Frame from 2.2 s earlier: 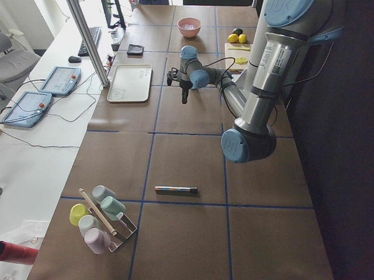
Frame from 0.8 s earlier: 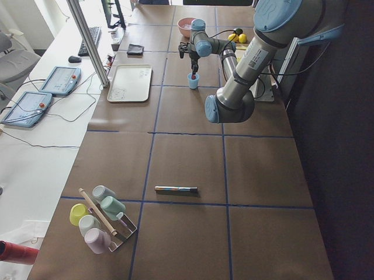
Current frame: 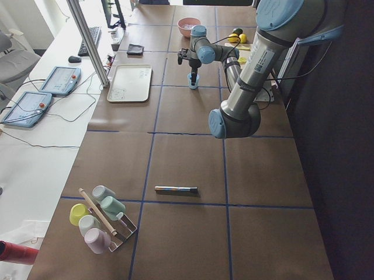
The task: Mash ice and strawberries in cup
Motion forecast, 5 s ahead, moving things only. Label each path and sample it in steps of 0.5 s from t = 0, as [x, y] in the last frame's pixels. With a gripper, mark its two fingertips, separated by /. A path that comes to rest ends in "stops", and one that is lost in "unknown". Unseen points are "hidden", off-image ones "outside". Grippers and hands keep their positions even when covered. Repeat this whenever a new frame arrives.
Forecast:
steel muddler with black tip: [176, 189] [176, 189] [176, 189] [176, 189] [176, 189] [176, 189] [176, 189] [176, 189] [176, 189] [171, 179] [163, 162]
robot's left gripper: [192, 86]/[193, 76] [182, 106]/[187, 94] [170, 142]/[178, 128] [165, 174]/[172, 158] [162, 191]/[167, 174] [165, 194]/[170, 178] [165, 195]/[170, 179] [166, 195]/[170, 180] [167, 191]/[169, 186] [165, 188]/[167, 183] [154, 161]/[157, 157]

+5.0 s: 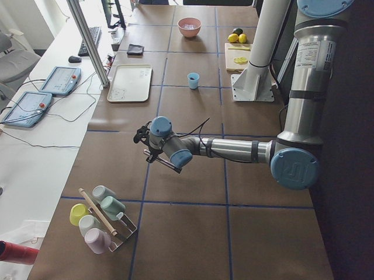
steel muddler with black tip: [162, 161] [154, 121] [162, 92] [177, 69] [187, 61] [190, 58] [189, 59] [188, 59] [189, 60] [189, 60] [185, 68]
robot's left gripper: [153, 160]/[156, 155] [147, 122]/[151, 119] [154, 84]/[158, 81] [171, 62]/[174, 60] [186, 53]/[190, 51] [188, 48]/[192, 46] [185, 48]/[189, 47] [185, 54]/[189, 53] [187, 59]/[191, 58] [186, 53]/[190, 52] [183, 45]/[187, 44]

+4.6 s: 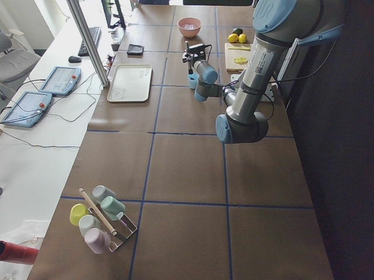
steel muddler with black tip: [189, 58] [184, 71] [179, 84] [175, 106] [173, 136] [174, 156] [175, 175] [176, 189] stops
robot's left gripper: [185, 51]/[189, 50] [182, 46]/[186, 45] [172, 66]/[176, 65] [168, 102]/[171, 100] [163, 137]/[165, 134] [162, 172]/[164, 168] [167, 190]/[168, 185] [167, 192]/[168, 187] [167, 194]/[169, 181] [168, 188]/[172, 172] [160, 199]/[167, 181]

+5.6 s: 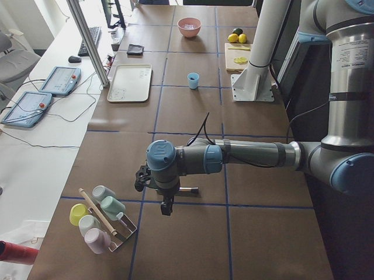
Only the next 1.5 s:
robot's left gripper: [170, 211]/[175, 189] [172, 214]/[177, 192] [173, 216]/[178, 194] [176, 217]/[181, 195]

